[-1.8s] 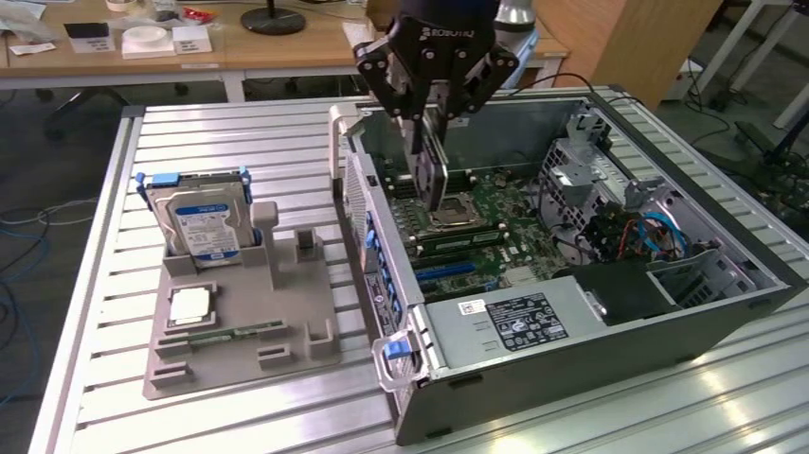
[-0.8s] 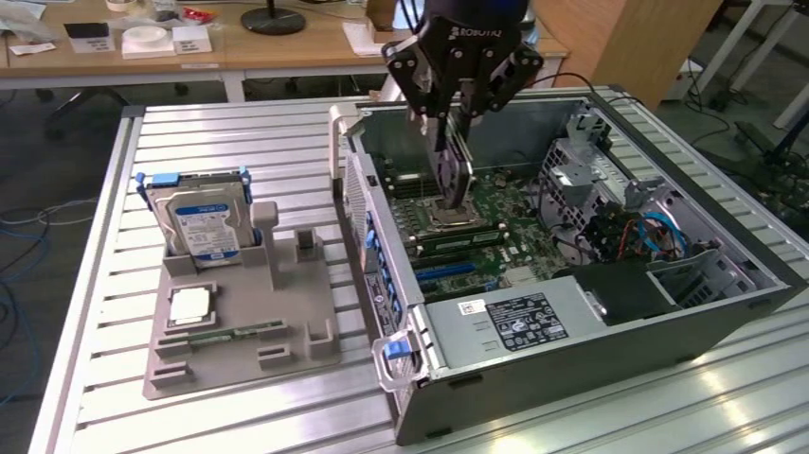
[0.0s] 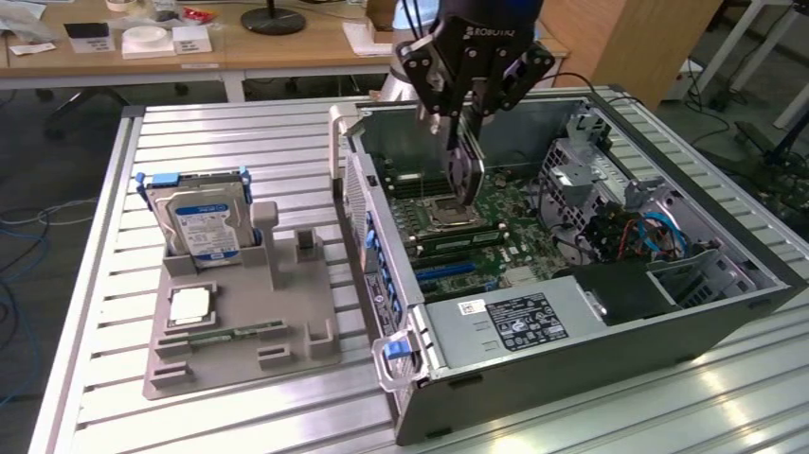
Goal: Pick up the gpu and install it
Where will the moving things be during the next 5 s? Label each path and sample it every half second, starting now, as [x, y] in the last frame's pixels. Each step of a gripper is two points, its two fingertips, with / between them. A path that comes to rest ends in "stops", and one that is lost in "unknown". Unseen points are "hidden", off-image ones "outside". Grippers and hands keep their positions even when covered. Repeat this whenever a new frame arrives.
graphics card: [461, 154] [469, 152] [477, 150] [479, 150] [482, 150] [488, 149] [496, 147] [501, 146] [501, 146] [506, 145] [511, 144]
gripper: [464, 143]/[447, 144] [471, 142]/[455, 143] [482, 141]/[466, 142] [484, 141]/[468, 141] [485, 140]/[469, 141] [493, 140]/[477, 140] [503, 139]/[488, 139] [506, 138]/[491, 139] [507, 138]/[492, 139] [513, 137]/[497, 138] [519, 137]/[503, 138]

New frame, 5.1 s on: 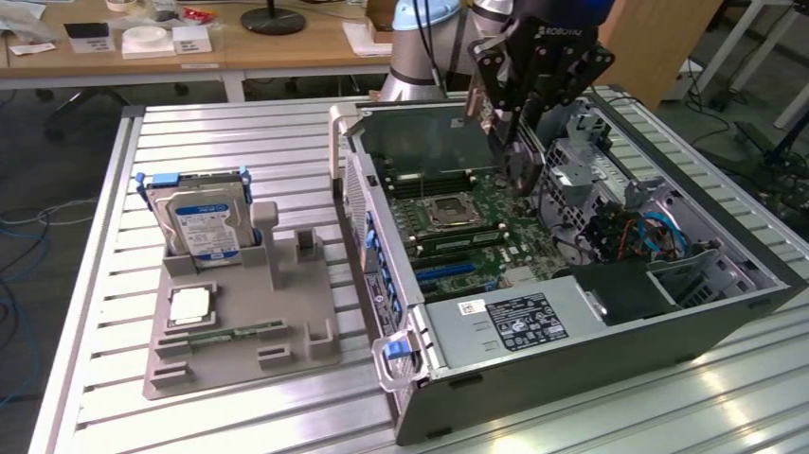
graphics card: [512, 144] [517, 142] [522, 141] [527, 140] [530, 140] [532, 139] [535, 139] [537, 138] [538, 137] stops
gripper: [520, 137]/[505, 137] [525, 136]/[510, 137] [531, 135]/[516, 136] [536, 135]/[522, 136] [537, 134]/[522, 135] [539, 134]/[524, 135] [545, 134]/[531, 135] [547, 134]/[532, 134] stops

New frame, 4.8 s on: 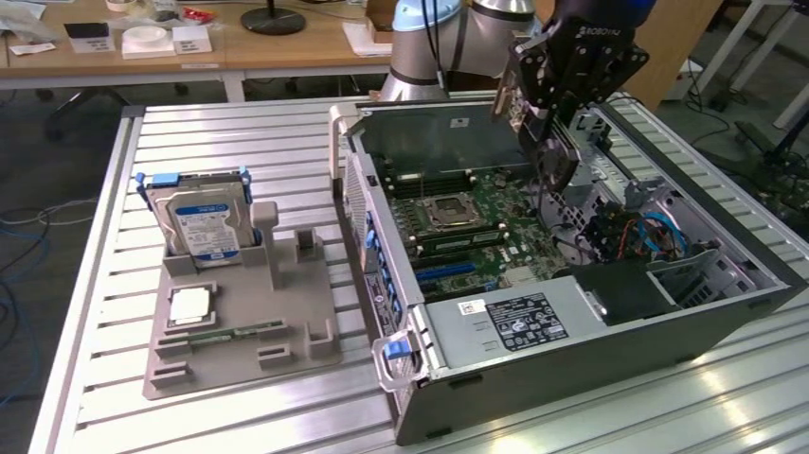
graphics card: [542, 136] [548, 135] [554, 135] [564, 133] [571, 131] [577, 130] [577, 130] [578, 130] [581, 129] [585, 128] [588, 127]
gripper: [553, 133]/[538, 134] [555, 133]/[540, 134] [565, 132]/[551, 133] [575, 131]/[562, 132] [584, 130]/[570, 131] [589, 129]/[576, 130] [590, 129]/[576, 130] [590, 129]/[576, 130] [590, 129]/[576, 130] [598, 128]/[585, 129] [603, 128]/[590, 129]

